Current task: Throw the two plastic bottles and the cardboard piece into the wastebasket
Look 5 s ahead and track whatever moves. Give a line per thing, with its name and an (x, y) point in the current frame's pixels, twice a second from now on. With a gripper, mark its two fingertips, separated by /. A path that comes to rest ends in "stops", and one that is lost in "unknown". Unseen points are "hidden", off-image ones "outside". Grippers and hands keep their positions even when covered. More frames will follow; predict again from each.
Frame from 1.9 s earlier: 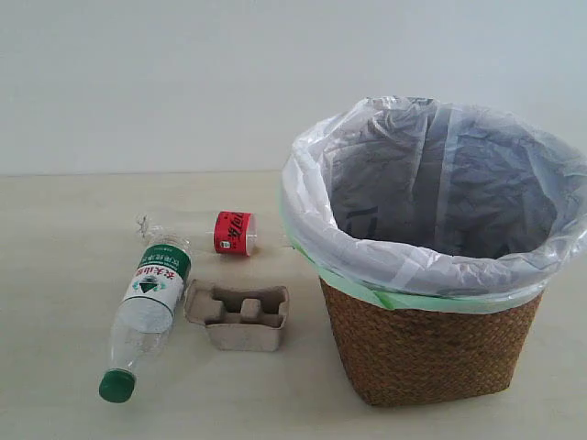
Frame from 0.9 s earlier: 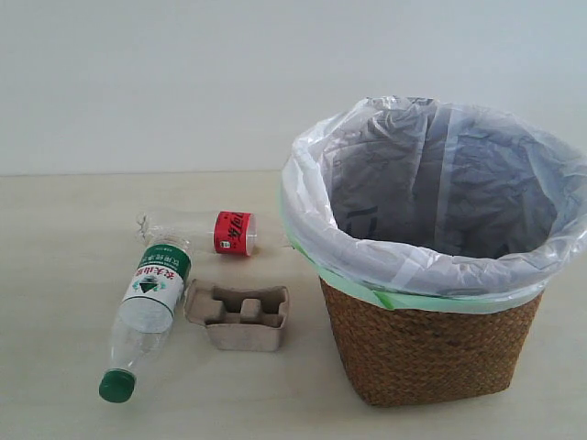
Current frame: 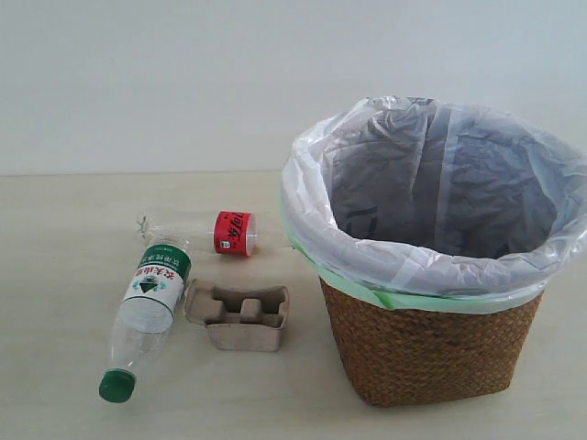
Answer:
green-label water bottle: (148, 311) (148, 311) (148, 311) (148, 311) (148, 311) (148, 311) (148, 311) (147, 312) hidden (87, 163) (378, 105)
robot's left gripper: outside outside outside (53, 163)/(56, 161) (126, 239)/(174, 231) (128, 276)/(176, 269) (140, 307)/(188, 304) (137, 322)/(178, 321) outside (99, 167)/(141, 141) outside

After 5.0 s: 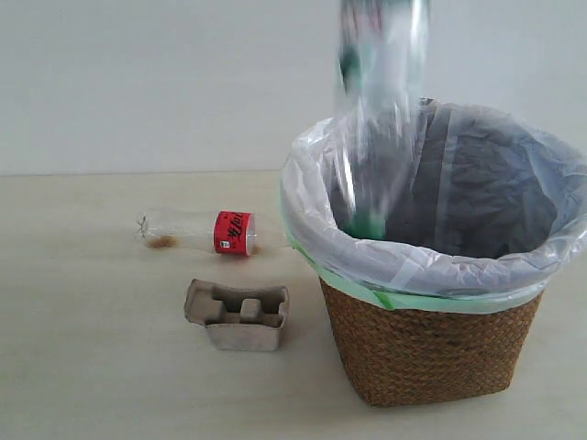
green-label water bottle: (378, 105) (427, 257) (434, 259) stops
red-label cola bottle: (215, 232) (215, 232) (215, 232) (215, 232) (215, 232) (215, 232) (215, 232) (215, 232) (215, 232) (134, 133) (52, 95)
robot's left gripper: outside (132, 7)/outside (77, 147)/(126, 180) (115, 174)/(127, 223) (156, 159)/(162, 209) (175, 183)/(178, 230) (187, 183)/(184, 230) (189, 202)/(184, 248) (192, 205)/(186, 246) (167, 185)/(174, 217) outside/(35, 83)

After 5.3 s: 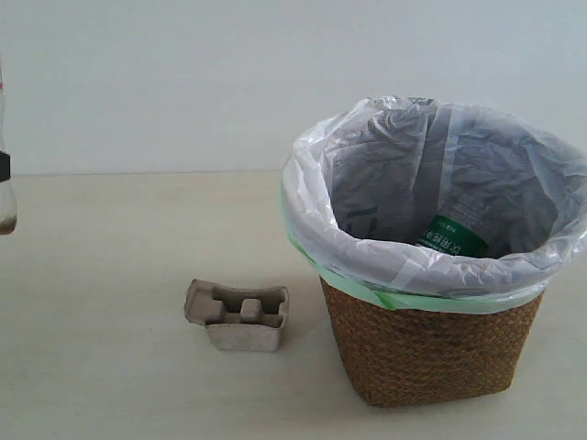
red-label cola bottle: (0, 128) hidden (0, 154) hidden (330, 0) (357, 59) (402, 158) (429, 217) stops
robot's left gripper: outside/(4, 146) outside/(2, 204) outside outside (136, 115)/(172, 105) (155, 76)/(237, 70) (122, 236)/(175, 279) (191, 213)/(193, 278) (224, 241)/(215, 307) (250, 261)/(239, 328) (253, 278)/(242, 344)

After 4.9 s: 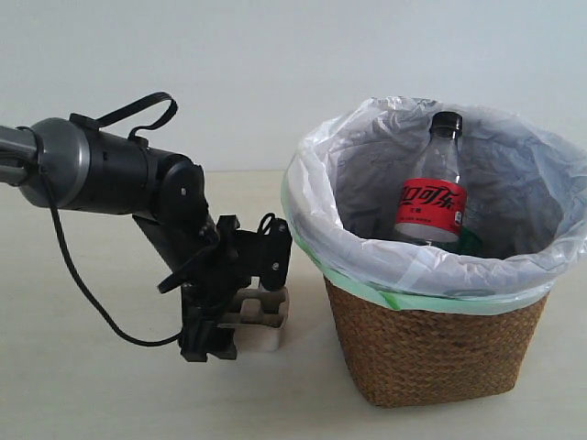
moulded cardboard piece: (239, 316) (237, 316) (207, 299) (165, 273) hidden (172, 192) (422, 147) hidden hidden hidden hidden
robot's left gripper: (252, 278)/(241, 344) (250, 286)/(249, 341) (234, 314)/(239, 338) (85, 230)/(104, 243) outside (218, 35)/(234, 2) (206, 64)/(292, 36) (86, 114)/(99, 117) (26, 135)/(31, 135) (17, 321)/(20, 318) outside

